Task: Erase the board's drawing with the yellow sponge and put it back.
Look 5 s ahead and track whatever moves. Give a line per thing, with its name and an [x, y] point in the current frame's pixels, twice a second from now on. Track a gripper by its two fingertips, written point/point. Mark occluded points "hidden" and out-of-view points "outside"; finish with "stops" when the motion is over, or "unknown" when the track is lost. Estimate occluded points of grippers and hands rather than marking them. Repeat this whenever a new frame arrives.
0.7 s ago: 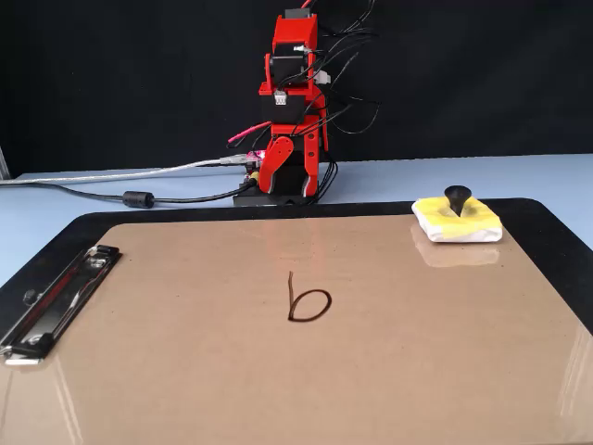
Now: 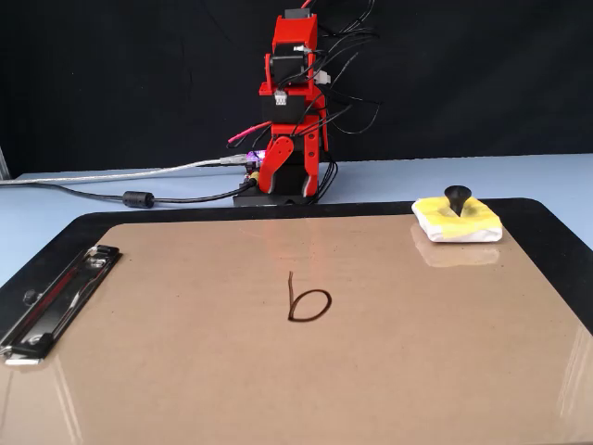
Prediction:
yellow sponge with black knob: [457, 219] [457, 219] [457, 219] [458, 220] [455, 207] [322, 221] [280, 266] [293, 263] [304, 268] [313, 278] [306, 308]
red robot gripper: [267, 192]/[307, 196] [391, 172]/[426, 159] [443, 197]/[471, 181] [451, 217]/[475, 199] [450, 204]/[470, 189] [307, 215]/[335, 213] [262, 257]/[294, 259] [276, 257]/[307, 258] [288, 262]/[319, 261] [296, 271]/[329, 270] [287, 301]/[322, 300]

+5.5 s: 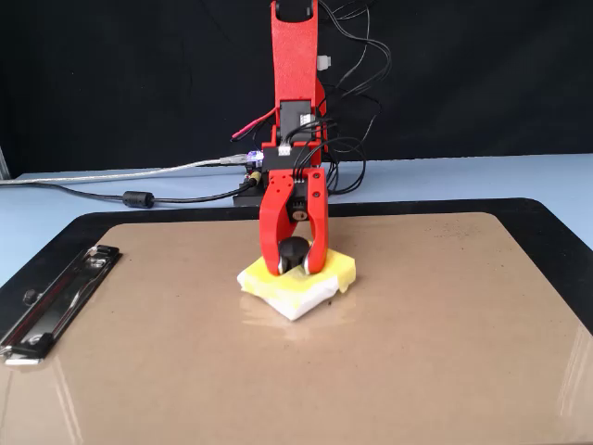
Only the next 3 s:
yellow sponge with black knob: [296, 277] [291, 258] [321, 305] [374, 285] [436, 218] [472, 219] [470, 224]
red robot gripper: [279, 273]/[309, 273] [274, 252]/[304, 252] [303, 297]/[338, 296] [360, 282]/[393, 275] [431, 218]/[456, 204] [468, 191]/[492, 171] [460, 154]/[491, 133]

